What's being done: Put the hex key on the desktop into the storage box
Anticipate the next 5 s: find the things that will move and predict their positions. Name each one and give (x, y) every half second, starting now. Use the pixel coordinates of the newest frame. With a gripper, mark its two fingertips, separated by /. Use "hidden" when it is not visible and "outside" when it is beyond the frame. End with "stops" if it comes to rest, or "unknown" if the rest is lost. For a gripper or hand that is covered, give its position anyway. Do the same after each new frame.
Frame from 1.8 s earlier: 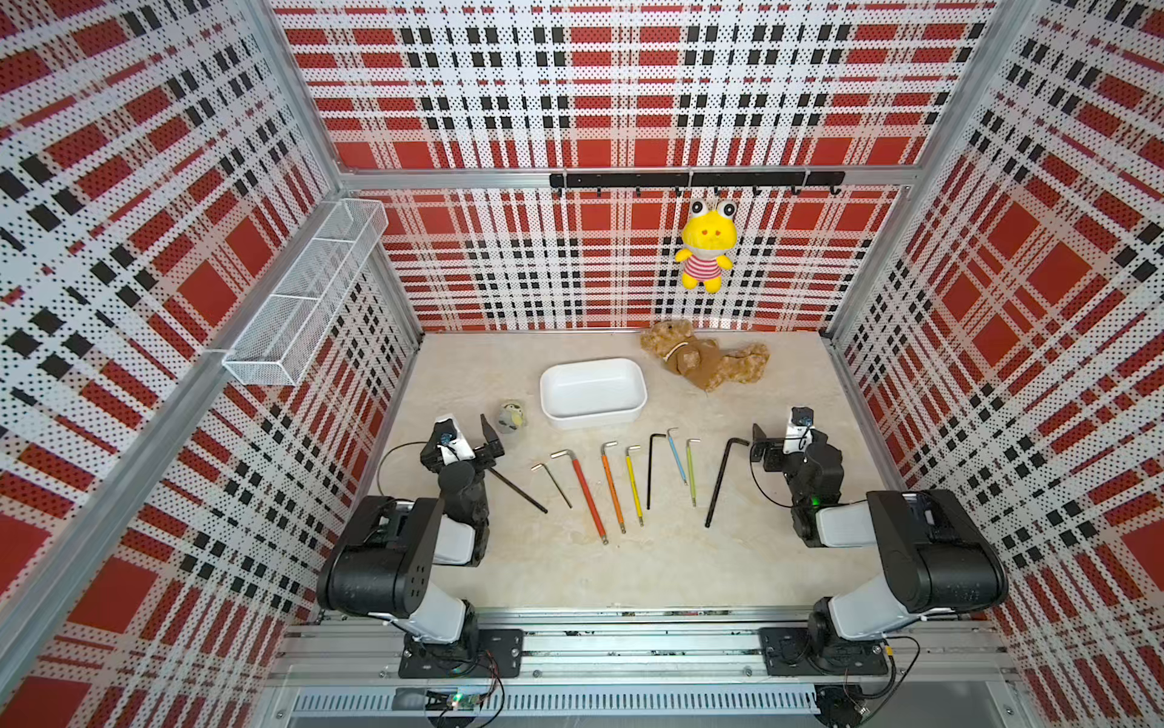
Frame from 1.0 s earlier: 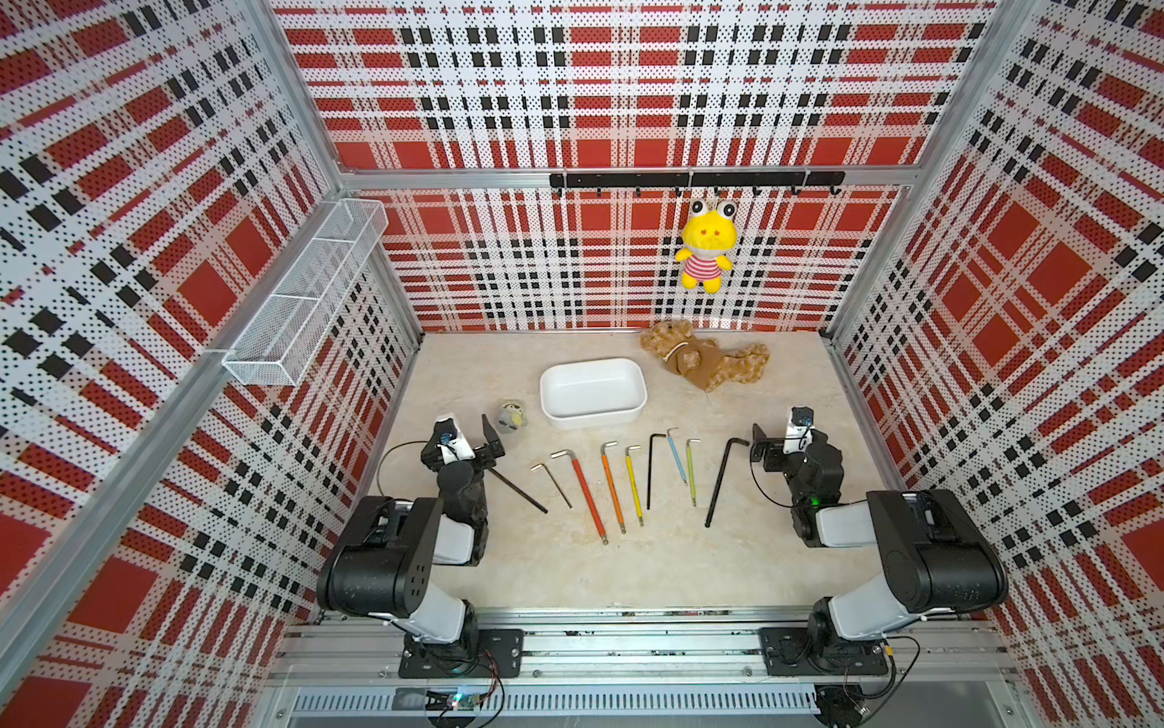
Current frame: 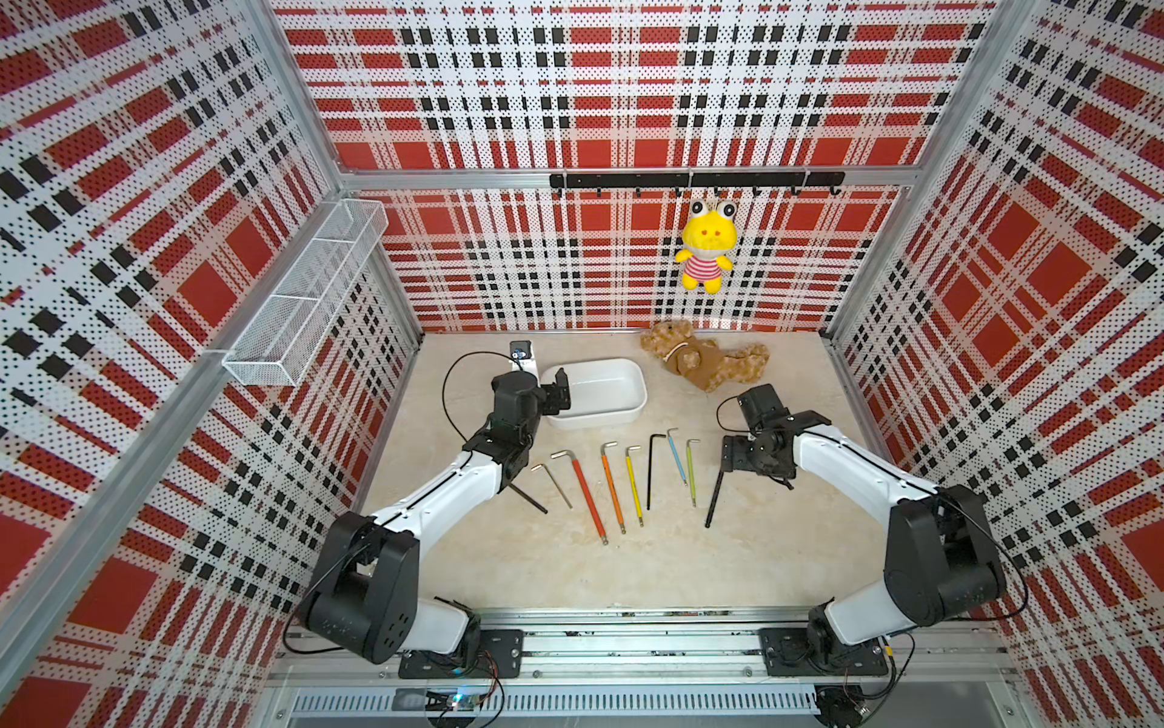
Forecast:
large black hex key: (722, 477) (722, 477) (722, 477) (721, 478) (716, 455) (693, 399) (633, 375) (589, 361) (588, 375) (586, 393) (586, 400)
robot's left gripper: (516, 373)/(561, 371) (522, 373)/(567, 371) (517, 373)/(562, 370) (507, 370)/(553, 365) (497, 366)/(543, 359) (476, 362)/(522, 351) stops
robot's right gripper: (727, 460)/(771, 466) (716, 468)/(746, 474) (713, 467)/(735, 472) (719, 470)/(720, 470) (711, 452)/(716, 452) (677, 387)/(681, 384) (619, 366)/(621, 361) (582, 361)/(583, 356) (585, 380)/(586, 376) (586, 392)/(589, 383) (585, 382)/(592, 370)

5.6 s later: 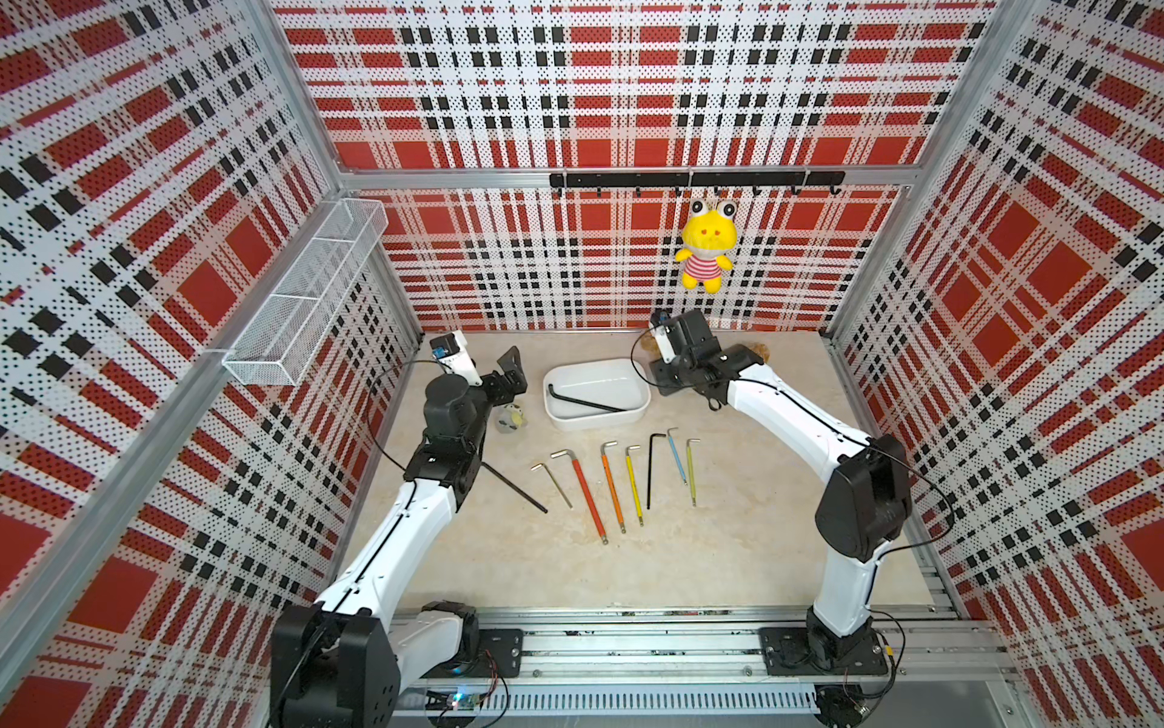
robot's left gripper: (475, 362)/(518, 350) (486, 358)/(529, 348) (485, 359)/(528, 349) (484, 360)/(527, 349) (484, 360)/(525, 350) (477, 354)/(501, 347) (459, 356)/(504, 341) (451, 348)/(496, 330) (459, 354)/(503, 336) (498, 360)/(543, 349) (527, 370)/(572, 363)
robot's right gripper: (656, 373)/(676, 364) (683, 448)/(702, 445) (682, 457)/(698, 456) (683, 461)/(698, 460) (691, 459)/(694, 458) (723, 385)/(735, 385) (711, 407)/(759, 405) (740, 386)/(793, 388) (733, 407)/(784, 410) (713, 441)/(759, 441) (702, 468)/(724, 467)

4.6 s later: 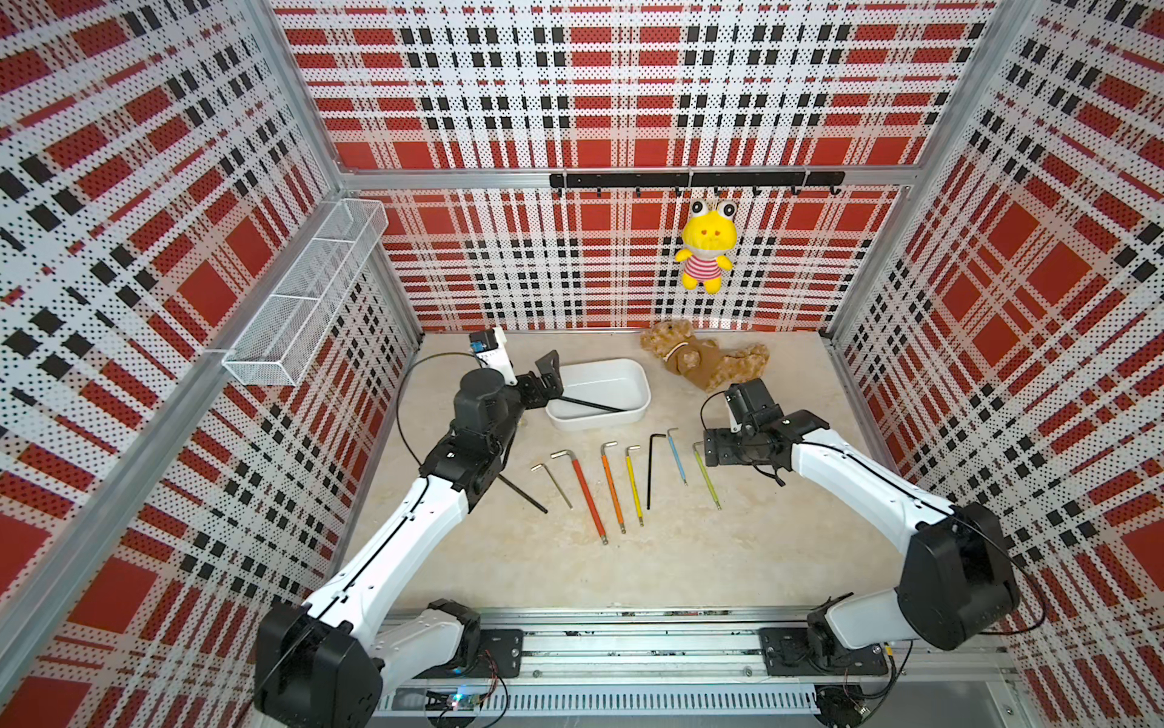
green hex key: (706, 473) (706, 473) (706, 473) (704, 474) (700, 455) (646, 383) (600, 385) (590, 400) (589, 415) stops
robot's left gripper: (510, 363)/(555, 354) (528, 369)/(572, 362) (528, 369)/(573, 362) (526, 369)/(571, 361) (524, 368)/(569, 361) (505, 364)/(550, 354) (491, 366)/(536, 355) (487, 370)/(531, 358) (487, 370)/(531, 359) (497, 373)/(540, 362) (498, 372)/(541, 362)
robot's right gripper: (707, 450)/(750, 450) (701, 464)/(719, 463) (693, 467)/(710, 466) (699, 470)/(701, 470) (695, 450)/(698, 449) (618, 368)/(620, 365) (585, 384)/(586, 381) (586, 400)/(593, 385) (599, 377)/(617, 360) (675, 422)/(701, 415) (671, 452)/(695, 448)

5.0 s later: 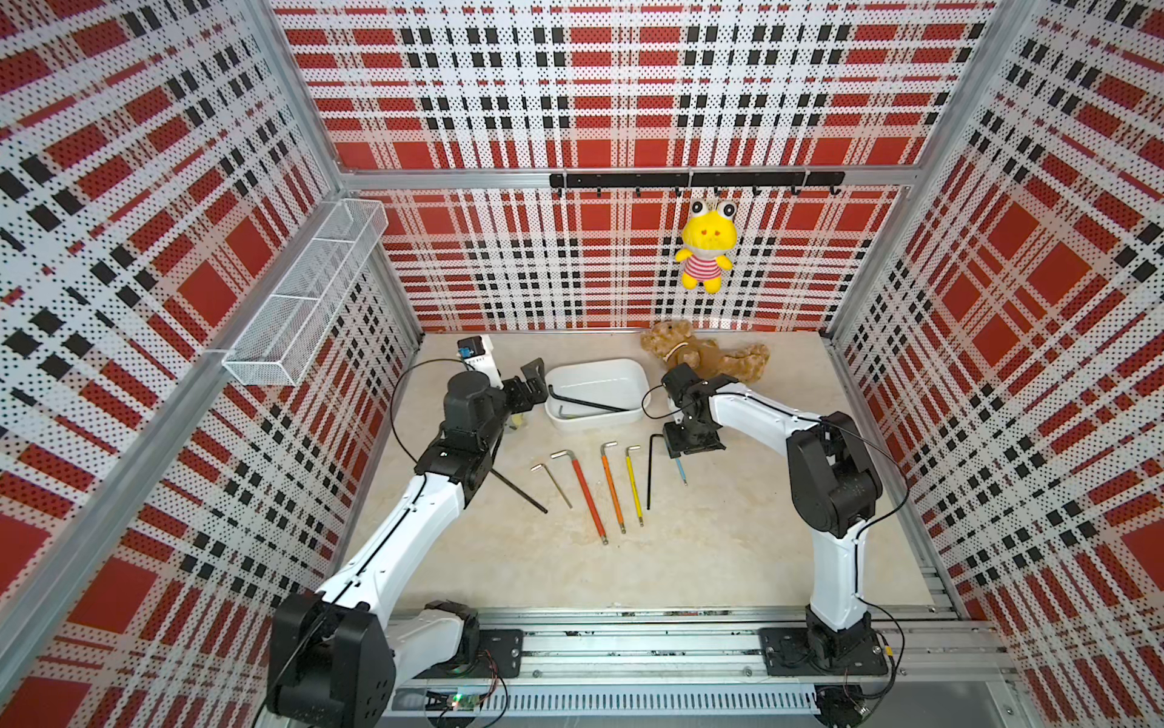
blue hex key: (677, 455) (677, 455) (677, 455) (677, 456) (682, 434) (640, 387) (613, 385) (595, 397) stops
robot's right gripper: (672, 453)/(696, 449) (670, 453)/(688, 450) (670, 458)/(682, 456) (675, 459)/(678, 459) (684, 440)/(687, 439) (635, 381)/(637, 379) (596, 381)/(597, 379) (592, 396)/(594, 394) (586, 400)/(600, 381) (641, 381)/(667, 376) (646, 450)/(672, 447)

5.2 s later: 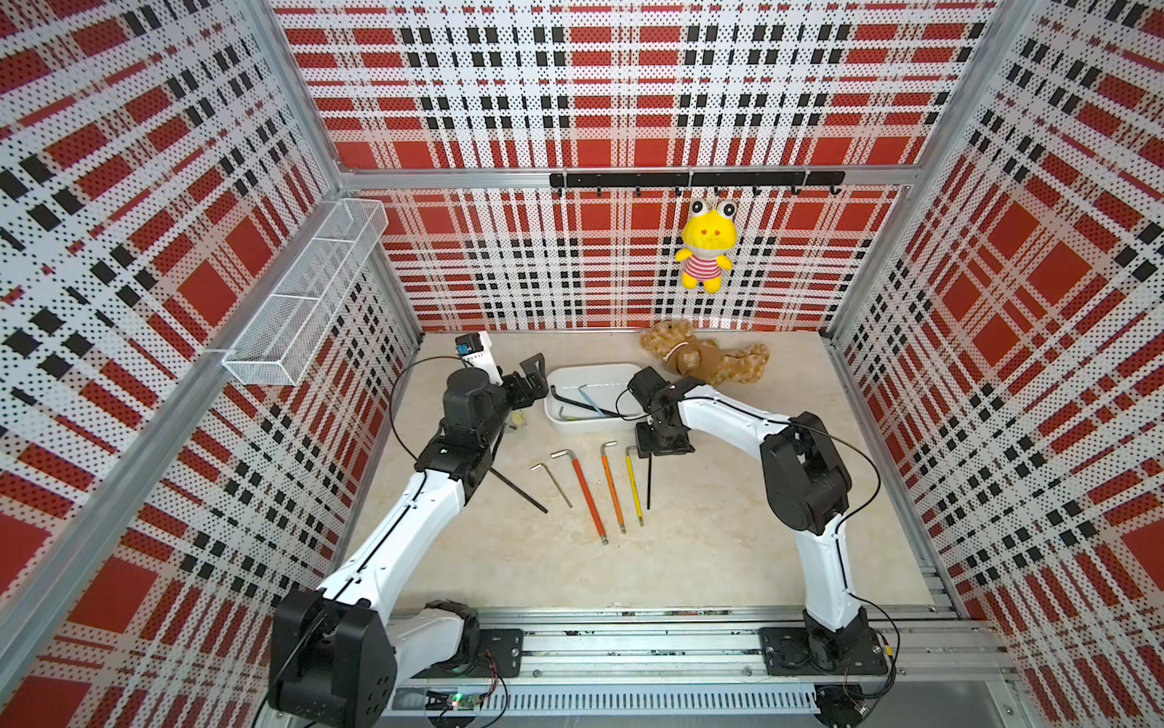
thin black hex key: (651, 468) (651, 468) (655, 471) (661, 474) (671, 447) (649, 402) (594, 380) (599, 392) stops
robot's left gripper: (502, 369)/(543, 358) (501, 372)/(542, 360) (488, 369)/(531, 357) (487, 369)/(529, 356) (487, 369)/(529, 357) (487, 371)/(529, 359) (485, 374)/(527, 362) (479, 375)/(521, 362) (480, 377)/(522, 363) (482, 376)/(524, 363) (492, 378)/(533, 365)
robot's right gripper: (643, 454)/(667, 452) (642, 463)/(660, 461) (652, 467)/(655, 466) (654, 466)/(657, 466) (680, 448)/(683, 447) (631, 395)/(633, 393) (582, 383)/(583, 381) (584, 401)/(585, 399) (583, 410)/(589, 393) (578, 377)/(595, 356) (622, 388)/(650, 375)

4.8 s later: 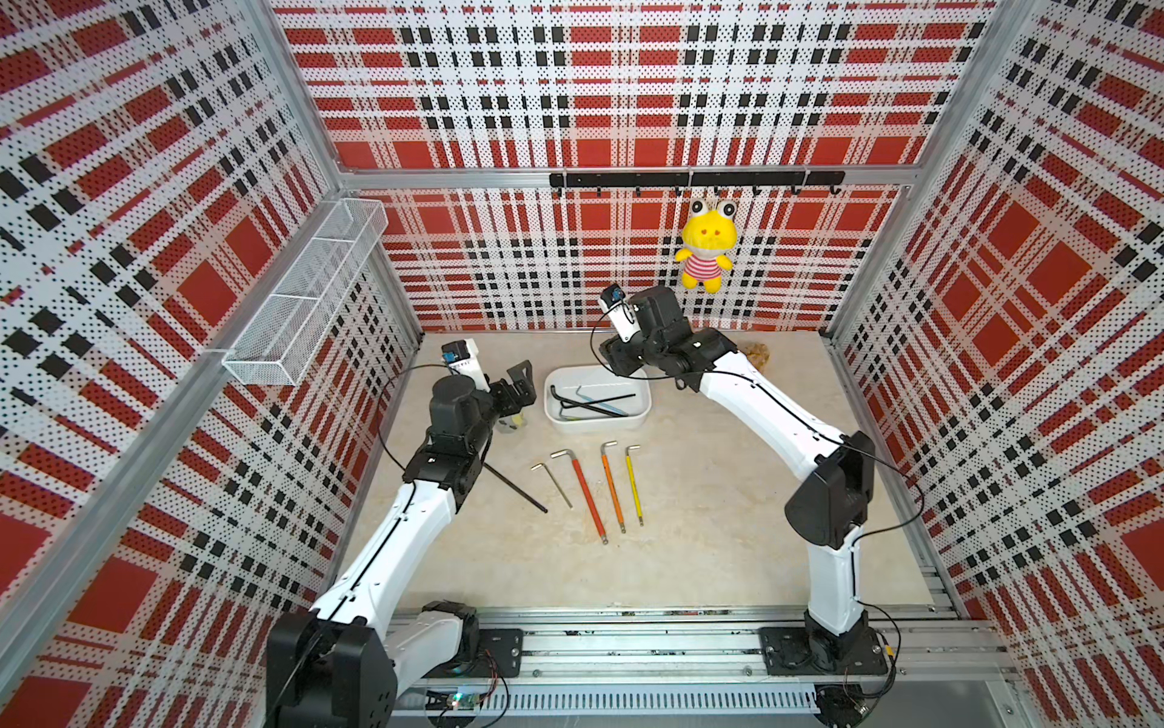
yellow hex key: (633, 484) (633, 484) (633, 484) (633, 484) (635, 484) (640, 463) (615, 415) (595, 391) (595, 400) (595, 413) (595, 413)
robot's right gripper: (602, 352)/(627, 335) (636, 452)/(665, 444) (629, 471)/(652, 466) (624, 481)/(641, 477) (630, 482)/(634, 481) (642, 475)/(646, 474) (609, 409)/(612, 406) (590, 394)/(592, 390) (589, 402)/(590, 399) (585, 407)/(592, 386) (598, 384)/(618, 365)

